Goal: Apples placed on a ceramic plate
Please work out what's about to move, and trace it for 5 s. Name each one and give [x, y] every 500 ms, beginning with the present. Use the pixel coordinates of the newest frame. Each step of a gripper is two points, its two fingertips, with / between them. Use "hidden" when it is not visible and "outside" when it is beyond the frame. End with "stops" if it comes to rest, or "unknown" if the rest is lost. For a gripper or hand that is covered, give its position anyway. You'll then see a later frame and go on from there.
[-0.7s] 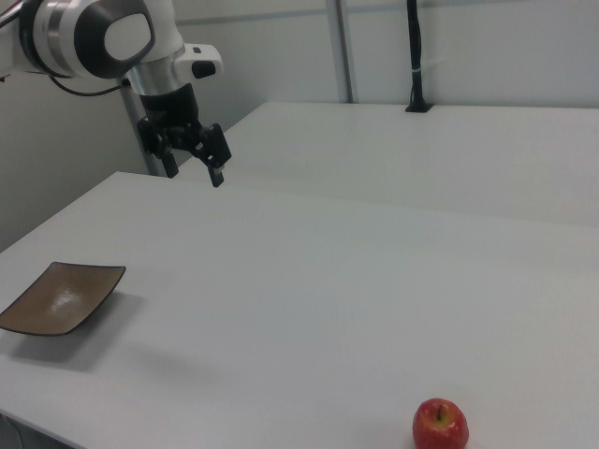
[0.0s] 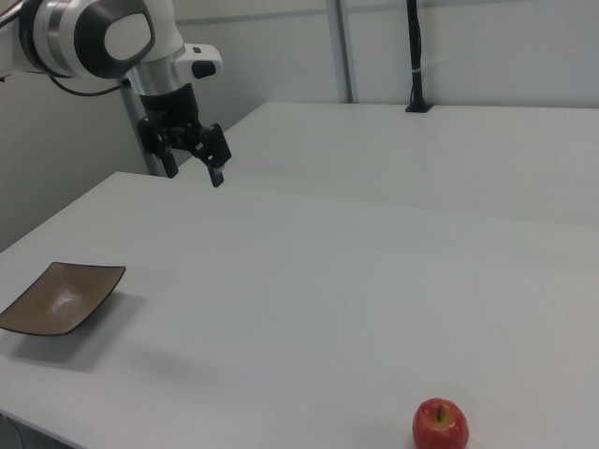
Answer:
red apple: [440, 427] [440, 427] [440, 427] [440, 427] [440, 427] [440, 427] [440, 427] [440, 427] [440, 427] [422, 392] [400, 348]
gripper: [217, 185]/[175, 177] [221, 187]/[179, 178] [227, 186]/[185, 177] [291, 190]/[242, 182] [376, 257]/[319, 245] [430, 327]/[370, 315] [453, 376]/[393, 364] [474, 418]/[413, 409] [474, 440]/[413, 433] [466, 445]/[417, 440] [445, 390]/[397, 388]

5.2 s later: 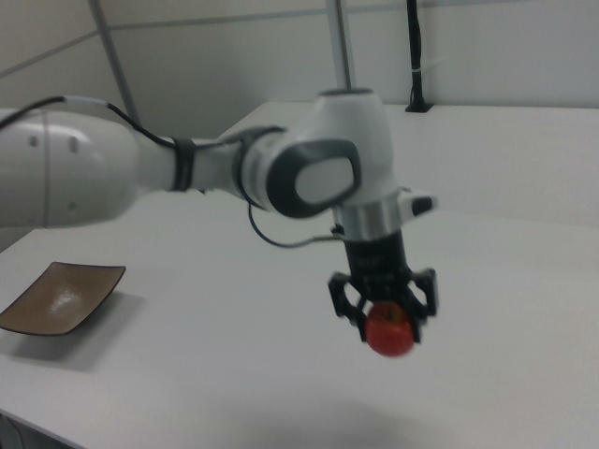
red apple: [390, 329] [296, 264] [201, 198] [135, 208] [76, 236] [55, 265] [58, 290] [60, 293] stops
gripper: [419, 343]/[371, 343] [319, 248]/[274, 248] [222, 199]/[178, 200] [132, 201]/[92, 204] [71, 239]/[37, 241] [70, 278]/[40, 280] [72, 297]/[42, 300] [77, 297]/[41, 301] [77, 282]/[40, 287] [57, 232]/[20, 237] [62, 176]/[28, 172]

